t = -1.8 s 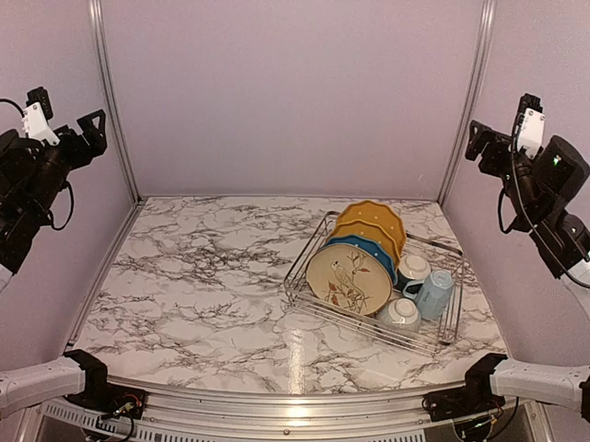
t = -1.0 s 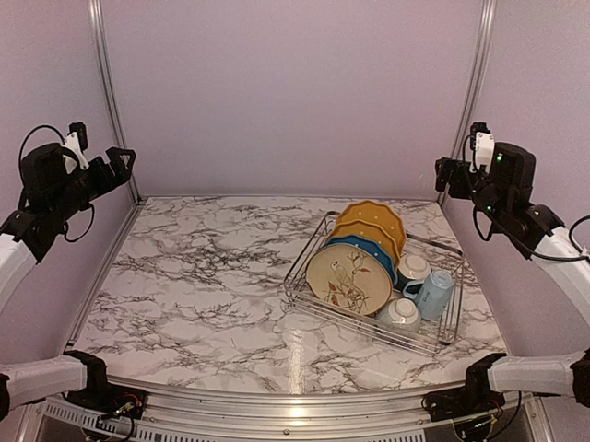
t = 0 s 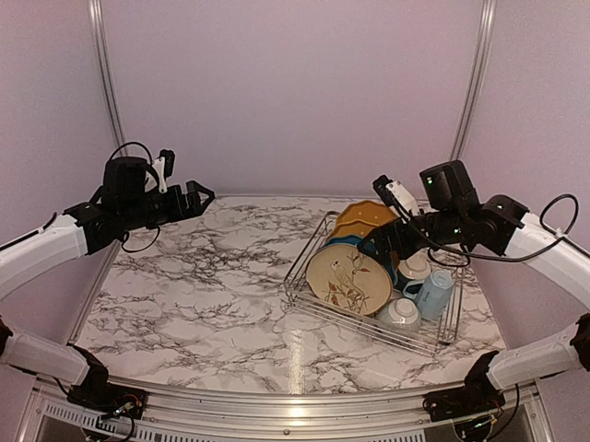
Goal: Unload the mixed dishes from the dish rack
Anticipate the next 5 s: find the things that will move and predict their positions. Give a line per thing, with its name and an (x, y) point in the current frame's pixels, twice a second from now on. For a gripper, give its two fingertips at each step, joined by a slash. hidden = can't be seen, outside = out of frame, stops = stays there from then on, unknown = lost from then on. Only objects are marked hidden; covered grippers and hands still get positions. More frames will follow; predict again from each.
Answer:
cream plate with bird design: (348, 280) (348, 280) (348, 280) (348, 280) (348, 280) (349, 279) (354, 269) (351, 256) (345, 244) (338, 230) (331, 218)
robot's left gripper: (185, 204)/(213, 195) (190, 204)/(221, 199) (189, 200)/(220, 196) (192, 201)/(223, 196) (190, 203)/(221, 198) (190, 204)/(222, 200) (189, 206)/(222, 202) (189, 209)/(221, 204) (204, 205)/(232, 197) (256, 222)/(269, 205) (290, 237)/(296, 222)
robot's right gripper: (359, 247)/(387, 232) (363, 263)/(382, 250) (367, 263)/(394, 245) (366, 271)/(383, 258) (365, 272)/(375, 265) (368, 268)/(371, 265) (374, 261)/(377, 259) (386, 245)/(388, 243) (374, 223)/(376, 222) (368, 215)/(370, 215) (361, 202)/(361, 203)

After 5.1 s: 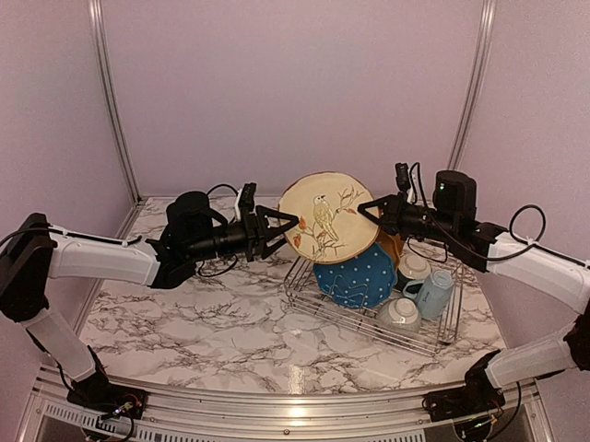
cream plate with bird design: (329, 217) (331, 216) (328, 220) (307, 222) (245, 213) (184, 211) (170, 227) (169, 234) (166, 233) stops
robot's left gripper: (293, 233)/(297, 220) (298, 230)/(300, 223) (297, 233)/(299, 231) (289, 236)/(290, 235) (223, 223)/(224, 221) (160, 231)/(161, 229) (155, 249)/(155, 247) (157, 248)/(157, 246) (154, 251)/(154, 244) (149, 259)/(150, 237) (134, 239)/(141, 210)
robot's right gripper: (360, 207)/(361, 208) (361, 208)/(362, 209) (357, 209)/(358, 210) (345, 194)/(360, 204) (356, 180)/(386, 188) (384, 195)/(420, 198) (390, 198)/(425, 197) (383, 203)/(417, 200) (381, 205)/(415, 202) (370, 211)/(402, 207) (366, 218)/(396, 211)

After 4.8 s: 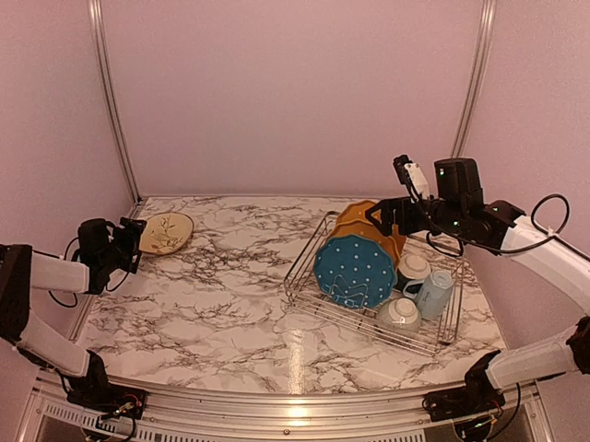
blue polka-dot plate: (355, 272) (355, 272) (355, 272) (355, 272) (353, 272) (351, 273) (356, 271) (367, 260) (373, 230) (339, 204) (301, 210)
robot's left gripper: (140, 251)/(145, 222) (144, 227)/(155, 201) (184, 235)/(202, 215) (178, 245)/(197, 230) (177, 241)/(193, 230) (175, 237)/(190, 226) (178, 240)/(196, 228) (177, 238)/(197, 223) (177, 247)/(199, 229) (204, 244)/(221, 226) (252, 243)/(262, 227)
robot's right gripper: (367, 214)/(396, 208) (364, 245)/(392, 234) (361, 257)/(389, 243) (358, 264)/(372, 252) (357, 259)/(364, 252) (354, 257)/(359, 251) (358, 256)/(362, 251) (376, 246)/(381, 240) (385, 214)/(391, 210) (357, 190)/(363, 190) (321, 198)/(325, 200)

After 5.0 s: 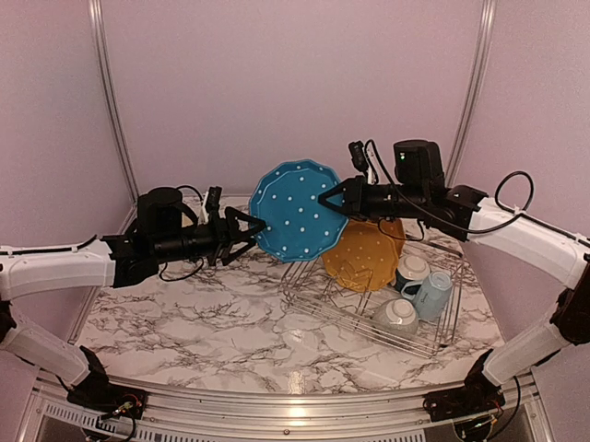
blue polka-dot plate: (299, 211) (300, 206) (300, 201) (296, 208) (256, 214) (192, 218) (157, 228) (155, 229) (157, 230) stops
robot's left gripper: (255, 242)/(265, 226) (275, 237)/(278, 229) (274, 225)/(276, 215) (271, 226)/(272, 221) (240, 240)/(242, 235) (170, 229)/(171, 223) (142, 245)/(143, 239) (144, 243)/(145, 237) (147, 242)/(148, 236) (149, 246)/(152, 230) (140, 250)/(150, 226)
robot's right gripper: (320, 198)/(324, 201) (325, 199)/(329, 202) (323, 191)/(326, 194) (323, 194)/(327, 198) (328, 177)/(339, 189) (355, 171)/(372, 181) (388, 165)/(409, 176) (401, 163)/(423, 175) (404, 161)/(426, 174) (403, 161)/(425, 174) (397, 163)/(420, 175)

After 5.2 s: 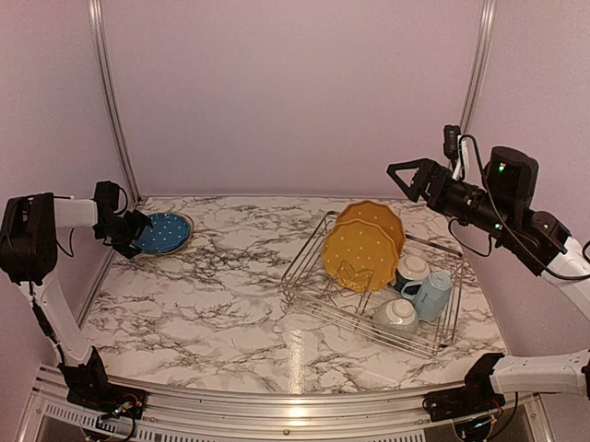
yellow polka-dot plate: (360, 255) (360, 255) (360, 255) (360, 255) (360, 255) (360, 255) (360, 255) (361, 252) (362, 240) (359, 239) (357, 232)
robot's left gripper: (140, 251)/(152, 227) (130, 251)/(151, 227) (103, 229)/(128, 208) (128, 222)/(149, 202) (157, 215)/(169, 196) (167, 209)/(177, 189) (171, 211)/(182, 192) (178, 221)/(191, 201) (186, 229)/(200, 209) (189, 232)/(205, 213) (200, 227)/(217, 209)
robot's right gripper: (390, 168)/(412, 181) (386, 174)/(412, 184) (391, 189)/(423, 197) (373, 229)/(405, 223) (369, 252)/(395, 239) (366, 251)/(381, 240) (373, 243)/(378, 239) (376, 240)/(380, 236) (375, 229)/(380, 225) (371, 227)/(376, 221) (380, 220)/(385, 216)

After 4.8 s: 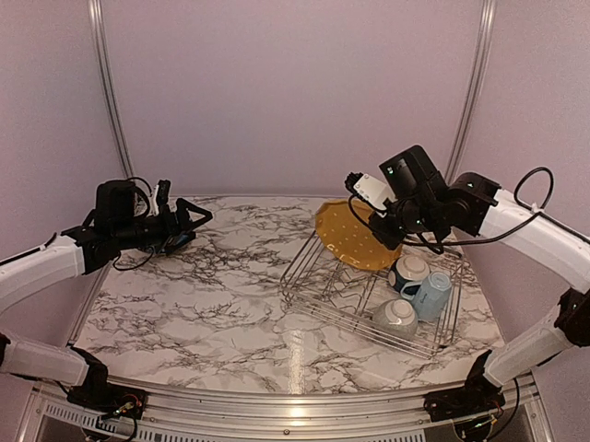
yellow polka-dot plate: (358, 236) (356, 225) (340, 213) (319, 220) (315, 218) (290, 224) (203, 221) (152, 233) (152, 228) (156, 225) (159, 228)
robot's left gripper: (195, 234)/(211, 216) (210, 226)/(227, 208) (275, 246)/(289, 229) (290, 240)/(297, 230) (289, 231)/(291, 226) (276, 244)/(278, 239) (184, 233)/(186, 227) (142, 253)/(144, 246) (141, 238)/(142, 231) (149, 237)/(150, 231) (152, 237)/(153, 228)
robot's right gripper: (372, 223)/(377, 218) (394, 211)/(399, 210) (369, 218)/(371, 222) (346, 223)/(348, 226) (343, 216)/(345, 220) (342, 207)/(353, 220) (360, 201)/(382, 208) (373, 201)/(396, 206) (383, 194)/(406, 199) (391, 191)/(415, 197) (391, 192)/(415, 198)

